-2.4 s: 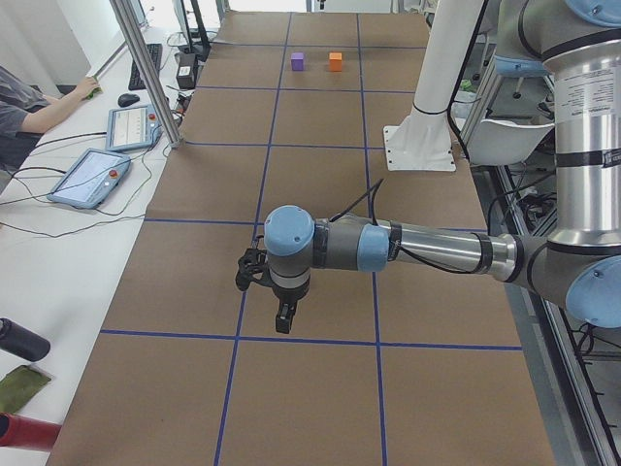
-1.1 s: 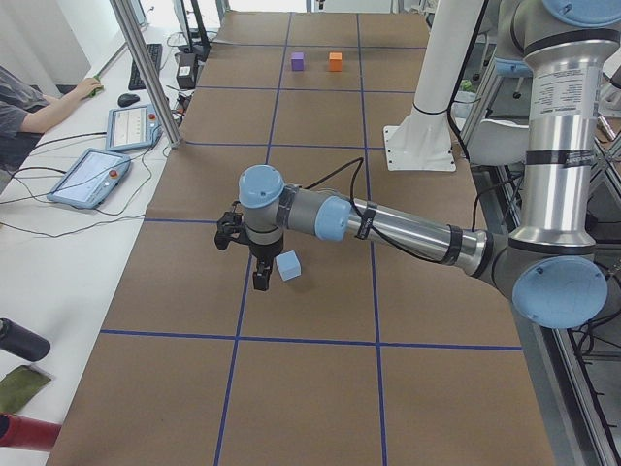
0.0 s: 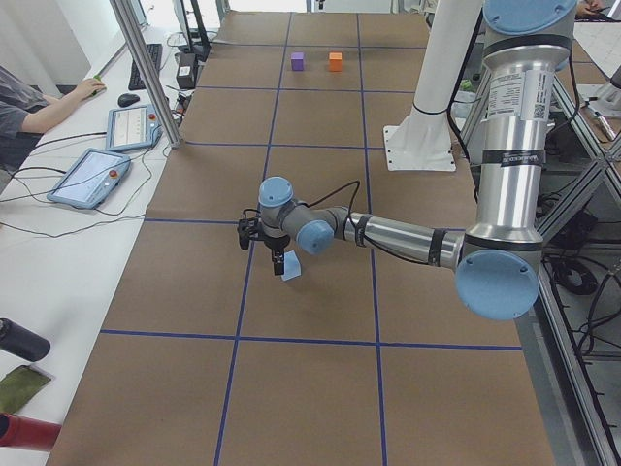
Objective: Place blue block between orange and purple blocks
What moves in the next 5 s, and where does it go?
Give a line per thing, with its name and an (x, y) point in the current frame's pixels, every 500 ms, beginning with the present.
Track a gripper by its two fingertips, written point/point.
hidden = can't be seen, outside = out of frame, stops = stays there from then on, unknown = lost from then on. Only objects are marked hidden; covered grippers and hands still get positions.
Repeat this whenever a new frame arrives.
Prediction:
light blue block: (288, 266) (289, 267) (289, 267) (289, 256) (290, 221) (291, 185) (295, 161) (301, 152) (308, 144) stops
robot's left gripper: (277, 275)/(276, 250) (290, 278)/(287, 255) (296, 281)/(293, 259) (294, 277)/(294, 262) (288, 247)/(290, 234) (285, 206)/(287, 193) (301, 167)/(303, 157) (307, 150)/(307, 141) (312, 150)/(312, 141) (305, 145)/(306, 129) (289, 156)/(294, 139)

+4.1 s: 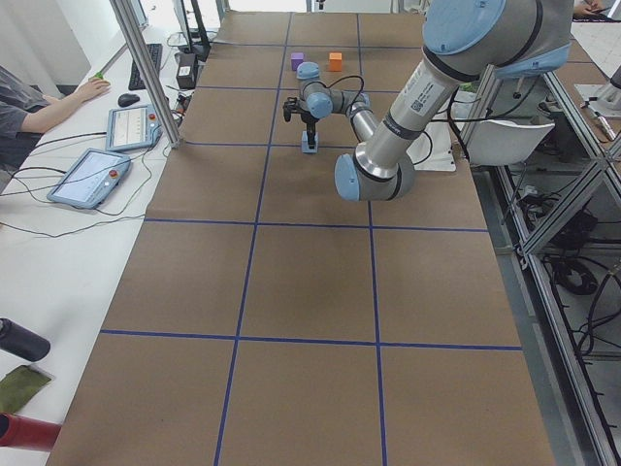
light blue block: (310, 142) (310, 142) (310, 142) (310, 142) (310, 142) (310, 142) (310, 142) (310, 142) (308, 135) (304, 124) (302, 103)
robot's left gripper: (312, 150)/(312, 139) (301, 144)/(302, 128) (285, 164)/(291, 147) (260, 220)/(275, 200) (252, 301)/(271, 273) (267, 331)/(285, 299) (275, 329)/(292, 297) (279, 329)/(296, 297) (280, 331)/(296, 298) (281, 332)/(297, 299) (286, 334)/(297, 299)
robot's right gripper: (322, 12)/(319, 5) (321, 13)/(318, 7) (316, 24)/(315, 18) (311, 44)/(312, 38) (316, 79)/(318, 71) (317, 116)/(318, 104) (312, 135)/(314, 123) (313, 145)/(315, 131) (313, 151)/(315, 138) (311, 148)/(312, 140) (303, 114)/(304, 107)

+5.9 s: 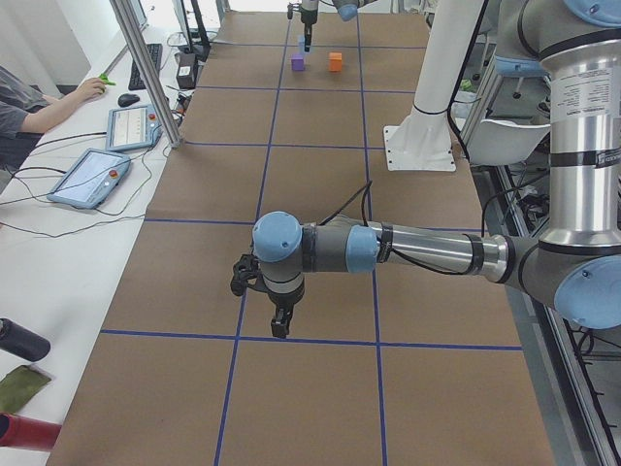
light blue block: (304, 45) (309, 50) (314, 56) (317, 60) stops
robot's right gripper: (307, 56)/(306, 50) (317, 52)/(318, 47) (318, 62)/(319, 57) (320, 68)/(321, 62) (320, 69)/(321, 63) (319, 66)/(319, 57) (315, 44)/(314, 37) (317, 19)/(314, 11) (321, 11)/(318, 2) stops

